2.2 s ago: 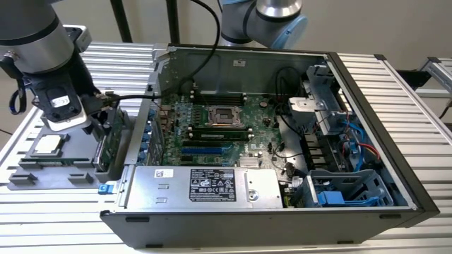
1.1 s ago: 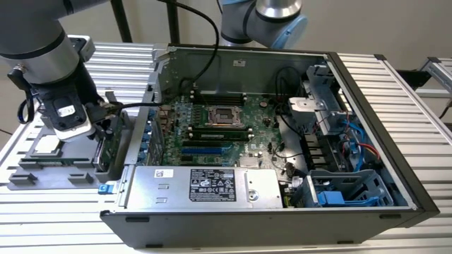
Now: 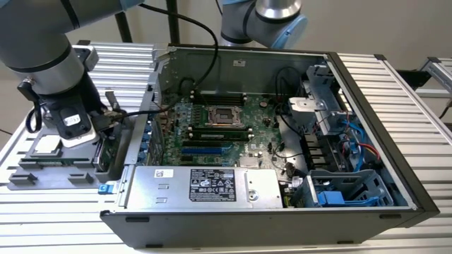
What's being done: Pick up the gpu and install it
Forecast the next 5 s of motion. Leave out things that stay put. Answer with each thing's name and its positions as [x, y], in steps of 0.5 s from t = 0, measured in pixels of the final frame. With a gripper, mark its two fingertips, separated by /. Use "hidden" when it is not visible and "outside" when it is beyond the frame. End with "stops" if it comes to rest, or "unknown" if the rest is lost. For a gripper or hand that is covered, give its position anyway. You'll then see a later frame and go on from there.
gripper: [122, 141]/[79, 139] [122, 143]/[79, 141] [122, 144]/[79, 142] [122, 144]/[79, 142] [103, 146]/[103, 146] stops

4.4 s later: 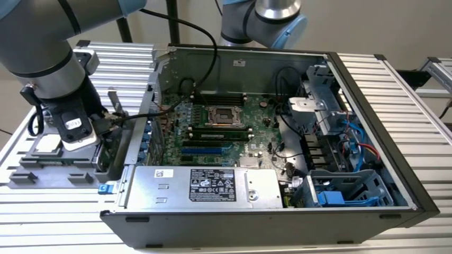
green graphics card: [109, 140] [109, 139] [109, 138] [108, 136] [107, 134] [106, 133] [106, 133] [106, 132] [105, 131] [104, 129] [102, 126]
gripper: [103, 146]/[103, 146] [103, 145]/[103, 145] [102, 144]/[102, 144] [101, 142]/[101, 142] [100, 140]/[100, 140] [99, 138]/[99, 138] [99, 138]/[99, 138] [99, 138]/[99, 138] [99, 137]/[99, 137] [97, 134]/[97, 134] [96, 131]/[96, 131]

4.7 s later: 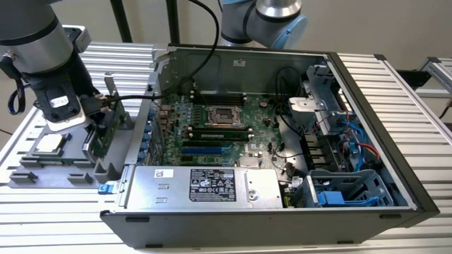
green graphics card: [103, 128] [102, 125] [101, 123] [100, 121] [99, 119] [99, 118] [99, 118] [98, 116] [98, 114] [97, 111] [96, 109]
gripper: [96, 133]/[96, 133] [95, 130]/[95, 130] [95, 126]/[95, 126] [93, 122]/[93, 122] [93, 122]/[93, 122] [93, 121]/[93, 121] [92, 121]/[92, 121] [91, 119]/[91, 119] [90, 116]/[90, 116] [89, 114]/[89, 114] [87, 111]/[87, 111]

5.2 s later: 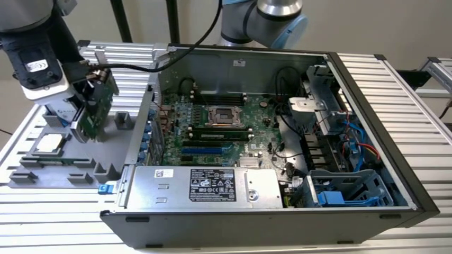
green graphics card: [95, 108] [94, 106] [94, 104] [93, 102] [92, 99] [91, 97] [90, 95] [89, 93] [88, 90] [86, 86] [84, 83]
gripper: [87, 111]/[87, 111] [86, 109]/[86, 109] [85, 107]/[85, 107] [84, 105]/[84, 105] [84, 103]/[84, 103] [83, 102]/[83, 102] [82, 100]/[82, 100] [81, 98]/[81, 98] [79, 95]/[79, 95] [78, 92]/[78, 92] [76, 89]/[76, 89]

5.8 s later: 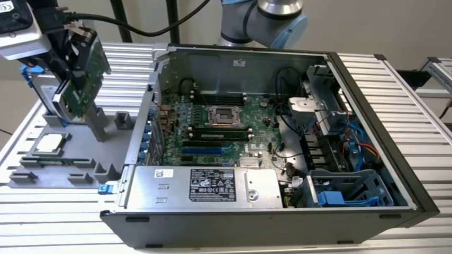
green graphics card: [82, 77] [80, 74] [79, 71] [77, 68] [77, 66] [78, 66] [79, 66] [81, 66] [83, 66] [85, 66] [88, 66]
gripper: [74, 84]/[74, 84] [72, 80]/[72, 80] [70, 77]/[70, 77] [69, 74]/[69, 74] [68, 72]/[68, 72] [68, 72]/[68, 72] [71, 72]/[71, 72] [76, 72]/[76, 72] [79, 72]/[79, 72] stops

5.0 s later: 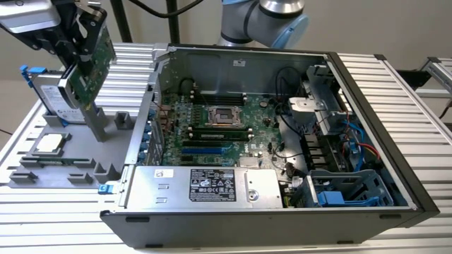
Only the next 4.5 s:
green graphics card: [88, 66] [92, 67] [97, 67] [102, 68] [107, 69] [112, 70] [118, 71] [124, 72] [130, 73] [136, 74]
gripper: [81, 70]/[81, 70] [86, 70]/[86, 70] [91, 70]/[91, 70] [97, 70]/[97, 70] [102, 70]/[102, 70] [108, 70]/[108, 70] [114, 70]/[114, 70] [121, 70]/[121, 70] [128, 71]/[128, 71] [135, 71]/[135, 71]

